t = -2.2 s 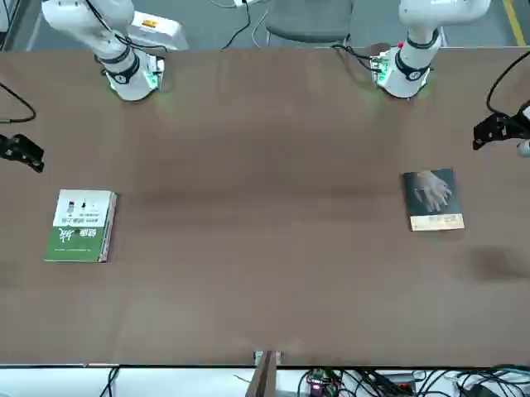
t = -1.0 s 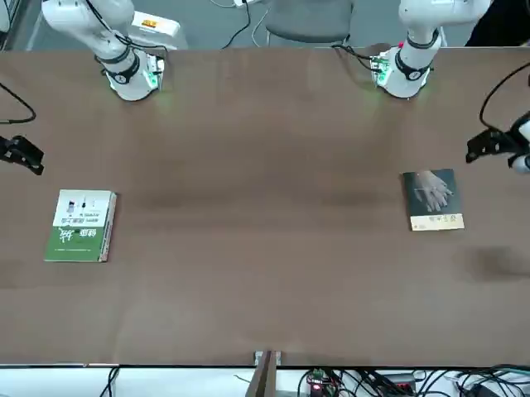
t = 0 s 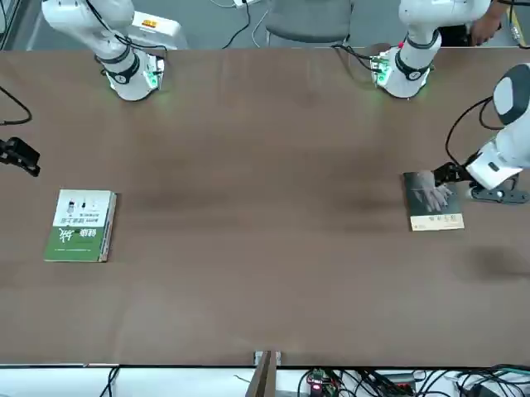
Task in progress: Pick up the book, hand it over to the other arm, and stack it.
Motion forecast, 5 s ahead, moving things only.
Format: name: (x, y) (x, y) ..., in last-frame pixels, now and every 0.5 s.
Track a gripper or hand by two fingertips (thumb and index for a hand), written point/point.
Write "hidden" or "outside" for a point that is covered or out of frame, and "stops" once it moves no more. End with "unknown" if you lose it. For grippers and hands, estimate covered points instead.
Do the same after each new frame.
smartphone: (470, 36) (443, 35) hidden hidden (383, 21) (353, 32) (339, 37) (338, 34) (338, 31) stops
right gripper: (434, 184)/(458, 189) (441, 186)/(465, 189) (461, 184)/(488, 189) (467, 181)/(494, 189) (465, 178)/(488, 188) (465, 177)/(485, 187) (463, 177)/(479, 188) (464, 181)/(479, 191) (464, 185)/(478, 195) (460, 188)/(473, 197) (460, 191)/(471, 201)
hand on the left: outside outside outside (308, 3)/(304, 6) outside (287, 43)/(279, 48) (281, 46)/(275, 51) (285, 41)/(279, 49) (291, 31)/(286, 43) (294, 19)/(291, 30) (296, 15)/(293, 24)
hand on the right: (472, 40)/(478, 45) (446, 39)/(451, 43) outside outside (380, 19)/(386, 24) (350, 34)/(357, 39) (339, 42)/(346, 45) (339, 36)/(346, 40) (339, 29)/(345, 34) (339, 24)/(344, 30) (338, 23)/(343, 29)

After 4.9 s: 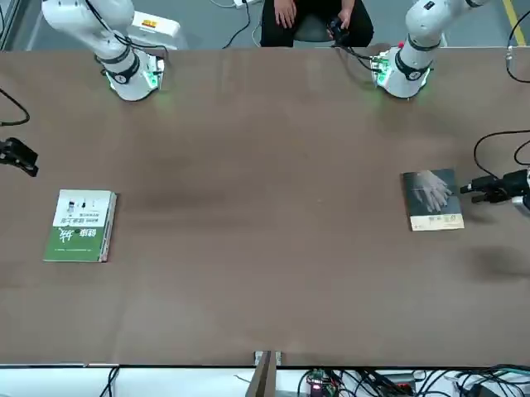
smartphone: (337, 30) (334, 30) (326, 27) stops
right gripper: (460, 190)/(472, 200) (457, 192)/(468, 202) (454, 195)/(465, 205) (453, 196)/(463, 207) (452, 197)/(461, 209) (451, 198)/(460, 210) (448, 199)/(456, 210) (447, 199)/(455, 210) stops
hand on the right: (339, 23)/(344, 29) (337, 24)/(341, 30) (328, 23)/(332, 28) (325, 22)/(330, 27) (324, 22)/(330, 27) stops

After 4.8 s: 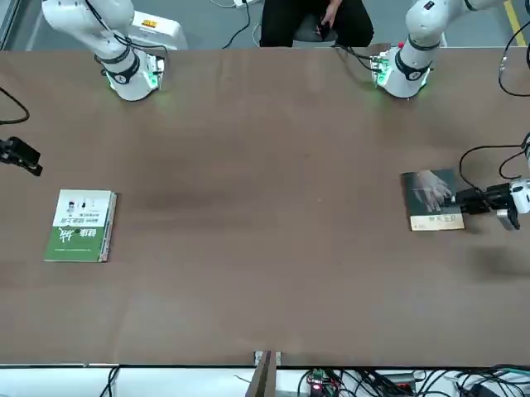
dark book with hands on cover: (433, 200) (431, 200) (429, 200) (428, 200) (427, 199) (424, 199) (422, 203) (392, 198) (362, 193) (328, 188) (281, 182)
smartphone: (323, 29) (323, 30) (322, 30) (322, 30) (322, 30) (323, 30) (324, 30) (331, 21) (339, 12) (344, 5) (342, 4)
left gripper: (42, 168)/(39, 175) (42, 168)/(39, 175) (41, 168)/(38, 175) (41, 168)/(37, 175) (41, 168)/(37, 175) (41, 168)/(37, 175) (41, 168)/(37, 175) (47, 166)/(44, 173) (54, 163)/(51, 171) (62, 160)/(60, 167) (75, 155)/(73, 164)
right gripper: (445, 200)/(452, 210) (446, 203)/(450, 209) (446, 205)/(449, 209) (446, 206)/(449, 209) (446, 204)/(448, 208) (444, 205)/(447, 209) (442, 209)/(445, 213) (413, 206)/(416, 210) (384, 203)/(387, 207) (350, 200)/(353, 204) (303, 194)/(305, 198)
hand on the right: (321, 24)/(330, 27) (320, 25)/(329, 28) (320, 25)/(329, 29) (320, 25)/(329, 30) (320, 25)/(329, 30) (321, 26)/(329, 30) (321, 26)/(330, 29) (325, 19)/(333, 24) (329, 11)/(336, 18) (332, 6)/(339, 14) (331, 5)/(338, 14)

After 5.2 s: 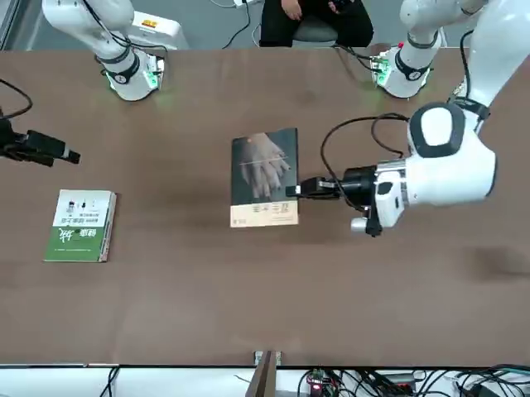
dark book with hands on cover: (264, 179) (240, 171) (219, 170) (204, 172) (197, 170) (191, 168) (185, 167) (182, 169) stops
left gripper: (80, 155)/(78, 163) (94, 154)/(93, 162) (103, 161)/(99, 171) (113, 171)/(110, 175) (127, 173)/(124, 177) (140, 175)/(139, 179) (150, 177)/(149, 181) (148, 178)/(147, 182) (152, 180)/(150, 184) (158, 180)/(154, 186) (161, 177)/(156, 187)
right gripper: (286, 190)/(288, 194) (259, 183)/(262, 187) (238, 179)/(241, 184) (222, 183)/(224, 186) (215, 180)/(218, 184) (209, 178)/(211, 182) (203, 177)/(206, 181) (201, 178)/(203, 182) stops

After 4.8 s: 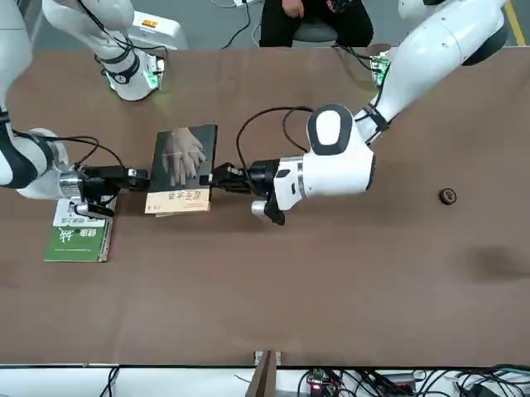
dark book with hands on cover: (181, 170) (178, 171) (179, 172) (181, 174) (178, 174) (167, 175) (130, 173) (93, 170) (76, 180) (63, 189) (57, 193)
smartphone: (339, 3) (339, 3) (338, 3) (338, 3) (338, 3) (337, 3) (337, 4) (336, 5) (334, 9) (322, 20) (322, 23)
left gripper: (161, 179)/(155, 187) (162, 175)/(157, 186) (167, 174)/(162, 184) (170, 176)/(166, 181) (166, 175)/(163, 179) (153, 176)/(152, 179) (116, 173)/(114, 177) (79, 170)/(77, 174) (62, 179)/(60, 183) (50, 188)/(48, 191) (44, 192)/(42, 195)
right gripper: (200, 179)/(202, 184) (195, 179)/(198, 184) (196, 180)/(198, 184) (196, 180)/(199, 185) (196, 181)/(201, 187) (192, 179)/(207, 189) (210, 194)/(229, 207) (229, 210)/(250, 225) (265, 222)/(290, 239) (299, 232)/(325, 249) (334, 241)/(362, 256)
hand on the right: (328, 3)/(335, 12) (328, 3)/(334, 12) (328, 3)/(334, 12) (328, 3)/(334, 12) (328, 3)/(334, 12) (328, 3)/(334, 12) (327, 4)/(332, 12) (326, 5)/(331, 13) (323, 9)/(328, 17) (323, 16)/(330, 20) (320, 20)/(329, 24)

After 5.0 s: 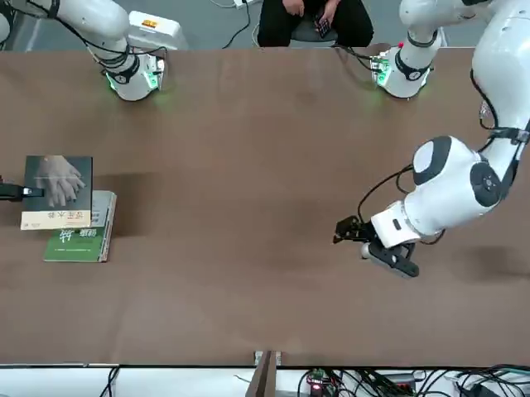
dark book with hands on cover: (57, 193) (59, 197) (60, 205) (60, 210) (60, 213) (60, 217) (61, 220) (61, 223) (63, 225) (64, 227) (65, 229)
left gripper: (44, 192)/(42, 195) (47, 197)/(45, 200) (49, 203)/(47, 206) (50, 209)/(48, 213) (50, 212)/(48, 215) (51, 215)/(49, 218) (51, 218)/(49, 221) (51, 221)/(50, 224) (53, 223)/(51, 226) (54, 225)/(52, 228) (55, 227)/(54, 230)
right gripper: (334, 241)/(362, 256) (368, 225)/(396, 237) (402, 209)/(428, 219) (423, 194)/(450, 201) (431, 178)/(457, 184) (441, 160)/(468, 165) (454, 146)/(480, 151) (466, 132)/(493, 136) stops

